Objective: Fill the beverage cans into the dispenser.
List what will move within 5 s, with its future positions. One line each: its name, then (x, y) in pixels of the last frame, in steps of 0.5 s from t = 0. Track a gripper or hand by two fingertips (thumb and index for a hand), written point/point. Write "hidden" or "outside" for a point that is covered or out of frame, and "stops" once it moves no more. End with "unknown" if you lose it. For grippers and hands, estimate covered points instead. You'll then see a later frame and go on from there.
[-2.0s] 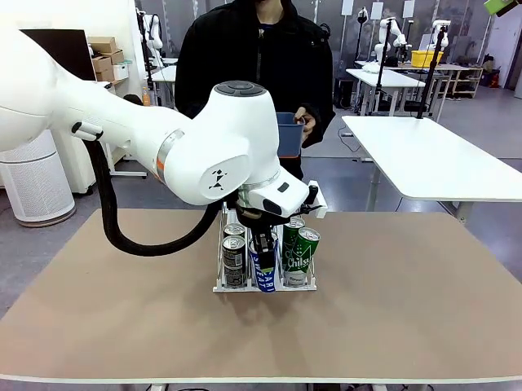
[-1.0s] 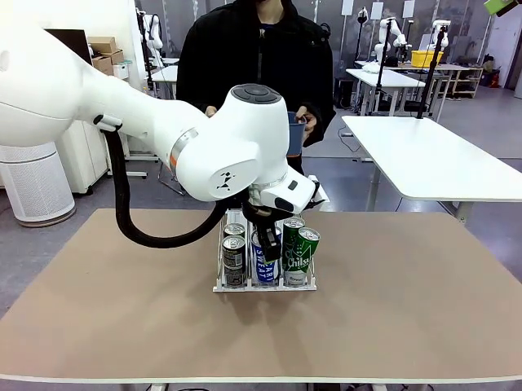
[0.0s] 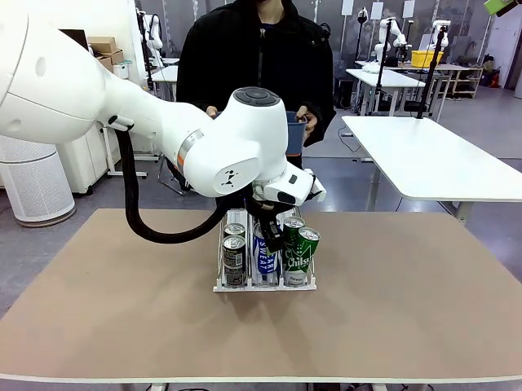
robot's left gripper: (272, 254)/(264, 236) (273, 252)/(265, 235) (275, 262)/(267, 246) (275, 263)/(268, 246) (278, 260)/(266, 236) (279, 244)/(263, 217) (282, 242)/(264, 214) (282, 243)/(264, 215) (282, 243)/(264, 215) (280, 232)/(260, 206) (228, 161)/(210, 139)

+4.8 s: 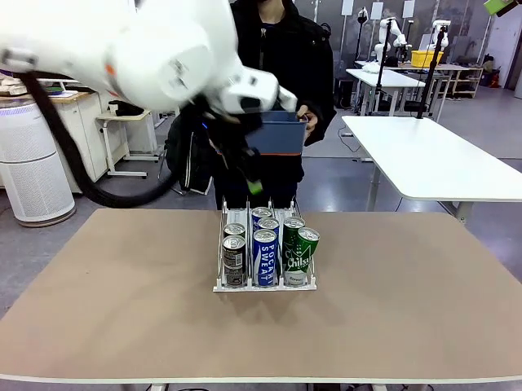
green Chilsung can: hidden hidden hidden hidden hidden hidden hidden (265, 90) (269, 78) (308, 70) (359, 71)
blue plastic bin: (259, 133) (260, 133) (259, 133) (261, 131) (262, 131) (263, 133) (263, 133) (261, 133) (260, 132) (256, 131) (248, 131)
hand on the left: outside (224, 116)/(216, 146) (223, 118)/(215, 146) (225, 118)/(217, 145) (226, 116)/(218, 144) (227, 118)/(219, 146) (226, 119)/(219, 147) (225, 118)/(217, 147) (224, 118)/(215, 147) (220, 117)/(211, 145) (213, 116)/(203, 143)
hand on the right: (297, 116)/(305, 135) (298, 116)/(306, 136) (293, 106)/(295, 109) (266, 112)/(262, 113) (267, 121)/(262, 124) (268, 123)/(263, 127) (269, 114)/(264, 120) (271, 90)/(267, 101) (276, 76)/(270, 86) (304, 70)/(303, 83) (339, 70)/(349, 91)
robot's left gripper: (259, 193)/(238, 170) (185, 121)/(177, 101) (151, 60)/(140, 46) (161, 66)/(150, 51) (145, 39)/(129, 27) outside outside outside stops

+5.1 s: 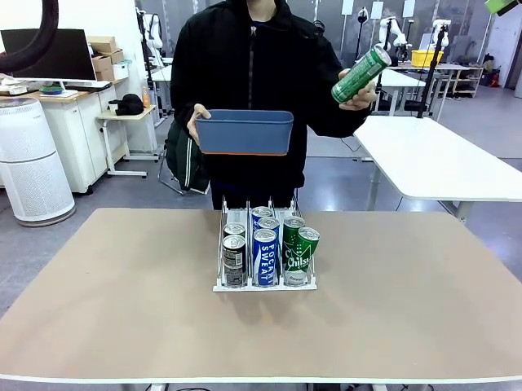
green Chilsung can: (360, 74) (362, 74) (364, 75) (368, 84) (372, 85) (376, 85) stops
hand on the right: (341, 73)/(353, 94) (342, 73)/(356, 94) (343, 74)/(359, 96) (347, 84)/(363, 105) (350, 85)/(368, 104) (354, 86)/(374, 104) stops
robot's right gripper: (498, 10)/(488, 8) (498, 10)/(488, 8) (498, 10)/(488, 8) (498, 10)/(488, 8) (497, 10)/(488, 8) (469, 29)/(460, 27) (450, 33)/(441, 32) (437, 40)/(428, 39) (419, 47)/(410, 48) (407, 59)/(398, 61) (401, 67)/(392, 69)

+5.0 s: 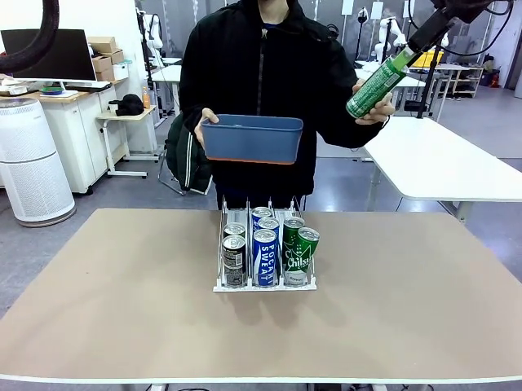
hand on the right: (355, 86)/(375, 105) (356, 87)/(377, 106) (356, 87)/(377, 106) (357, 87)/(378, 106) (357, 87)/(377, 106) (354, 88)/(376, 107) (355, 88)/(376, 107) (354, 85)/(378, 107) (353, 81)/(380, 108) (353, 80)/(382, 111) (354, 83)/(381, 116)
robot's right gripper: (401, 67)/(392, 69) (394, 75)/(385, 77) (388, 82)/(379, 82) (387, 81)/(378, 80) (385, 82)/(378, 81) stops

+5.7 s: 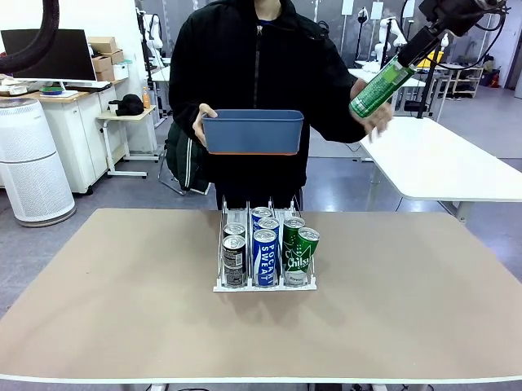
green Chilsung can: (382, 86) (406, 129) (423, 168) (413, 185) (408, 189) (375, 214) (352, 232) (348, 238) (338, 248) (326, 254) (315, 253)
hand on the right: (355, 88)/(381, 125) (325, 102)/(339, 136) (301, 112)/(305, 146) (300, 112)/(304, 146) (302, 112)/(307, 146) (302, 113)/(306, 146) stops
robot's right gripper: (388, 83)/(382, 82) (421, 106)/(418, 108) (423, 163)/(424, 173) (417, 174)/(419, 186) (414, 177)/(417, 188) (377, 204)/(380, 216) (348, 223)/(355, 236) (344, 228)/(351, 242) (333, 239)/(339, 253) (324, 245)/(330, 260) (313, 245)/(318, 259)

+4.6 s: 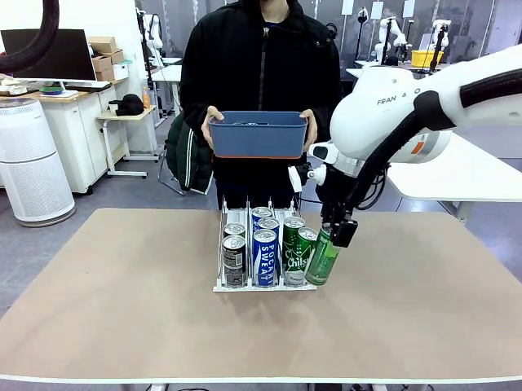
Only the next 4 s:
green Chilsung can: (324, 255) (314, 253) (307, 250) (302, 248) (300, 245) (302, 248) (301, 248) (300, 252) (299, 256)
green Chilsung can: (301, 257) (297, 255) (291, 252) (289, 247) (288, 241) stops
green Chilsung can: (293, 244) (293, 243) (293, 239) (292, 235) (290, 230) stops
robot's right gripper: (322, 245)/(327, 260) (311, 244)/(315, 258) (305, 241)/(308, 255) (299, 239)/(302, 252) (298, 234)/(300, 248) (298, 241)/(301, 254) (297, 241)/(301, 255) (296, 245)/(300, 260) (295, 239)/(302, 263)

